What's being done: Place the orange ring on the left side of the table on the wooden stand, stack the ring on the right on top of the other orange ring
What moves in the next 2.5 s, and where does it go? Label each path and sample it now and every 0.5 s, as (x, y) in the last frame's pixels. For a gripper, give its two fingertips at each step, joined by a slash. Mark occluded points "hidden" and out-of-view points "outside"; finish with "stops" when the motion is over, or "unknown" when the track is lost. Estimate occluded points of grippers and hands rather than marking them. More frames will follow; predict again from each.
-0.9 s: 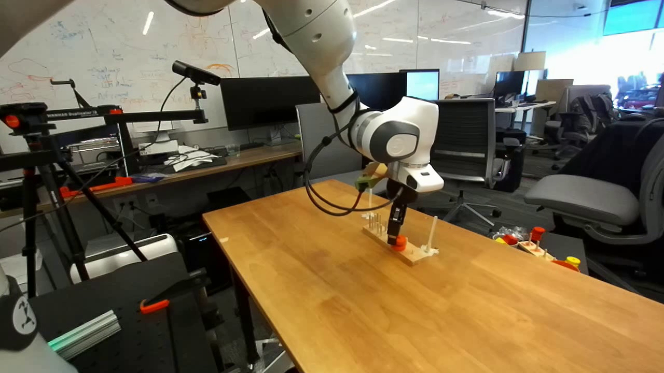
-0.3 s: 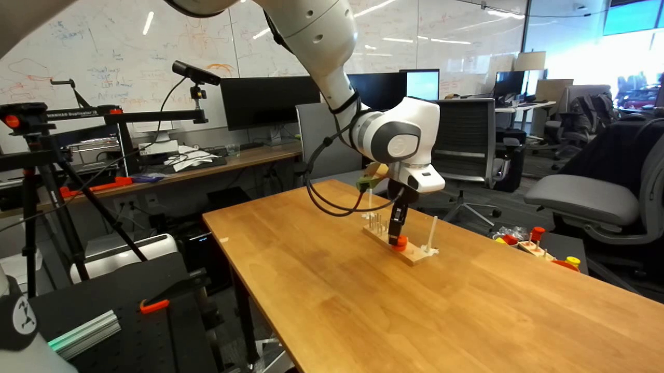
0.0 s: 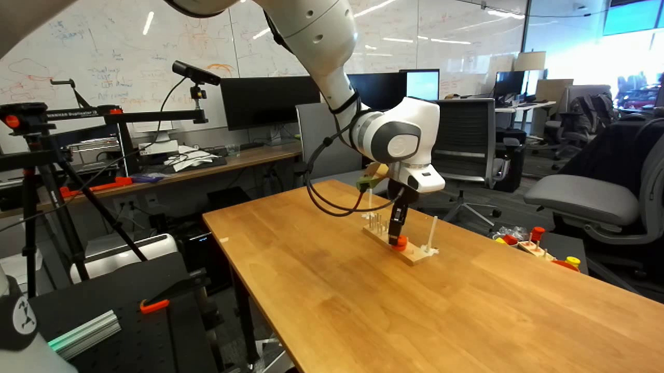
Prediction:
gripper: (393, 244)/(395, 236) (391, 249)/(397, 232) (397, 241)/(402, 223) (417, 197)/(419, 180) (421, 142)/(422, 128) (400, 97)/(403, 91)

